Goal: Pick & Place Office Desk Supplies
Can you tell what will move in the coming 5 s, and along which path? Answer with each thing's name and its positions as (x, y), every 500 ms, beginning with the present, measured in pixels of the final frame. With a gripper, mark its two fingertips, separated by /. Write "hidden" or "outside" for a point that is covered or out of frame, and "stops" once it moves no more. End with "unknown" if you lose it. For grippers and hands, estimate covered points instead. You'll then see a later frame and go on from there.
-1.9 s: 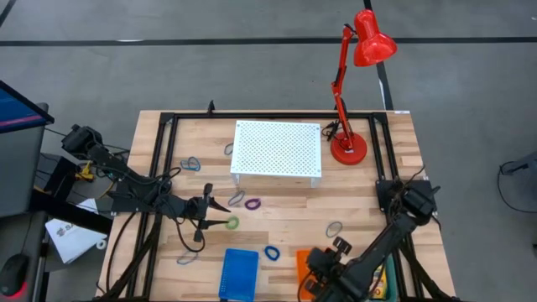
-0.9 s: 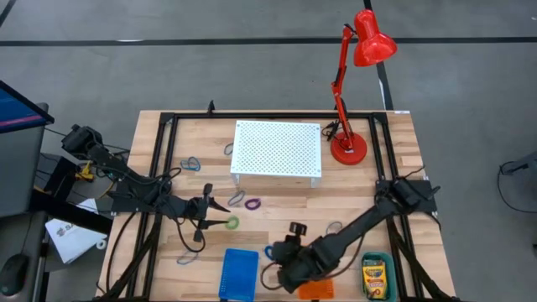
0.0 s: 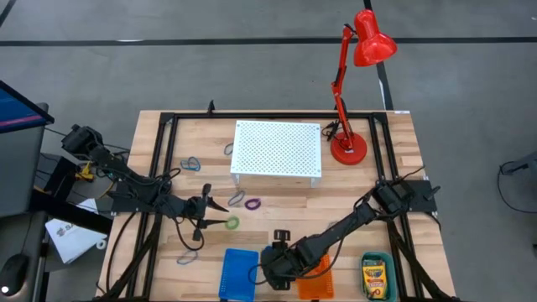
blue hair tie: (272, 253) hidden hidden (278, 242) hidden hidden hidden hidden (315, 284) stops
robot's right gripper: (271, 265)/(271, 254) (268, 264)/(268, 254) (270, 261)/(271, 256) (277, 250)/(277, 250) (306, 268)/(306, 267) (314, 281)/(315, 278) (309, 280)/(312, 271) (274, 254)/(274, 246) (255, 226)/(254, 218) (245, 207)/(246, 199) (253, 201)/(254, 194)

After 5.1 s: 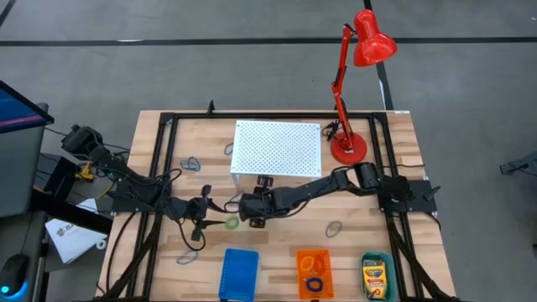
robot's left gripper: (227, 213)/(226, 222) (227, 213)/(226, 222) (227, 213)/(226, 222) (228, 213)/(226, 222) (228, 213)/(227, 222) (228, 213)/(226, 222) (228, 213)/(226, 222) (228, 213)/(226, 222) (225, 216)/(223, 225) (225, 221)/(223, 231) (236, 223)/(233, 234)
robot's right gripper: (253, 200)/(254, 193) (255, 202)/(257, 195) (256, 204)/(256, 203) (272, 228)/(272, 228) (303, 264)/(303, 264) (308, 262)/(308, 261) (312, 267)/(313, 263) (302, 258)/(305, 251) (279, 260)/(280, 253) (280, 260)/(281, 253) (284, 264)/(285, 256)

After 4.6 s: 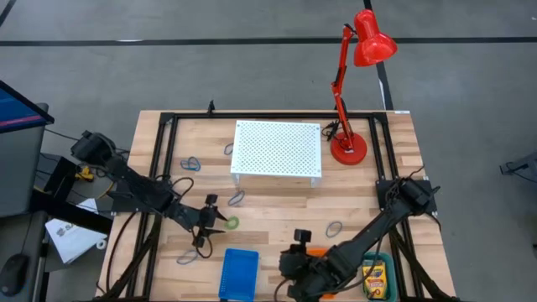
green hair tie: (232, 222) (236, 223) (237, 221) (240, 228) (249, 239) (261, 252) (266, 257) (266, 257) (270, 256) (284, 254) (308, 267)
robot's left gripper: (228, 221)/(225, 231) (237, 224)/(234, 233) (238, 223)/(237, 224) (242, 224)/(242, 224) (249, 240)/(249, 241) (263, 258)/(263, 258) (263, 258)/(263, 258) (263, 258)/(263, 258) (263, 258)/(263, 259) (261, 234)/(259, 241) (247, 227)/(244, 235)
robot's right gripper: (280, 261)/(281, 253) (284, 265)/(285, 257) (285, 266)/(286, 258) (289, 254)/(290, 247) (277, 256)/(277, 249) (269, 254)/(269, 247) (266, 263)/(266, 255) (265, 261)/(265, 253) (267, 256)/(267, 255) (284, 256)/(284, 256) (312, 273)/(312, 273)

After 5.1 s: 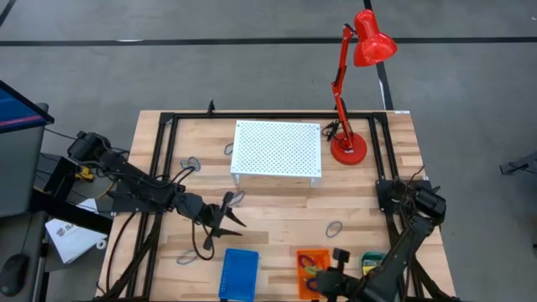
robot's left gripper: (246, 227)/(243, 234) (244, 222)/(242, 229) (242, 222)/(240, 229) (223, 212)/(223, 218) (208, 158)/(212, 162) (204, 131)/(209, 135) (218, 139)/(223, 144) (214, 142)/(218, 145) (221, 147)/(224, 149) (225, 149)/(229, 151) (226, 151)/(226, 151)

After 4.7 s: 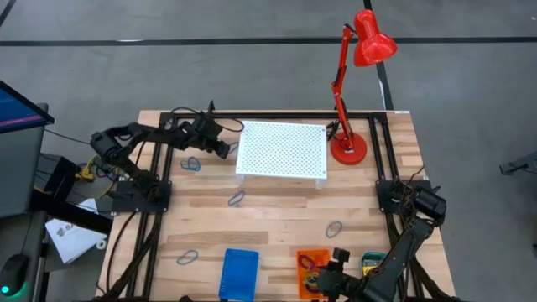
light blue rubber band: (232, 148) (225, 151) (219, 157) (225, 188) (229, 231) (232, 250) (234, 262) stops
robot's left gripper: (226, 150)/(228, 151) (225, 151)/(225, 151) (214, 155)/(214, 155) (216, 181)/(216, 181) (226, 225)/(226, 225) (235, 251)/(235, 251) (237, 244)/(234, 253) (238, 235)/(236, 246) (231, 210)/(232, 219) (235, 214)/(235, 223) (234, 216)/(234, 226)
robot's right gripper: (315, 276)/(317, 268) (315, 277)/(317, 268) (315, 277)/(318, 268) (315, 276)/(318, 268) (315, 276)/(318, 268) (315, 276)/(318, 268) (316, 277)/(318, 268) (318, 272)/(321, 263) (325, 255)/(330, 248) (332, 230)/(338, 225) (339, 222)/(344, 217)

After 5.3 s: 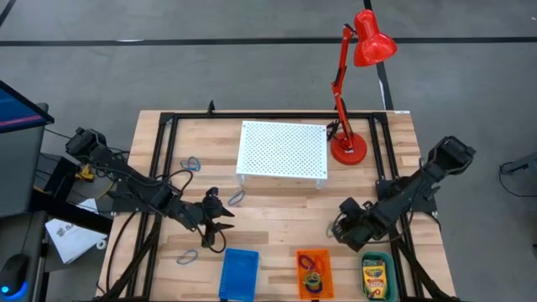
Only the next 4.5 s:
light blue rubber band: (334, 229) (333, 230) (310, 230) (283, 234) (267, 237) (267, 236) (265, 234) (263, 230) (260, 226) (240, 250)
robot's left gripper: (234, 216)/(234, 225) (234, 217)/(234, 227) (239, 219)/(238, 228) (253, 216)/(251, 228) (264, 226)/(261, 239) (265, 225)/(263, 238) (266, 224)/(263, 237) (266, 225)/(264, 233) (264, 229)/(264, 229) (245, 254)/(245, 254)
robot's right gripper: (341, 223)/(345, 219) (340, 222)/(341, 221) (317, 218)/(317, 218) (280, 229)/(280, 229) (267, 232)/(267, 232) (267, 230)/(267, 230) (266, 227)/(266, 227) (263, 221)/(263, 221) (266, 231)/(266, 230) (290, 245)/(293, 237)

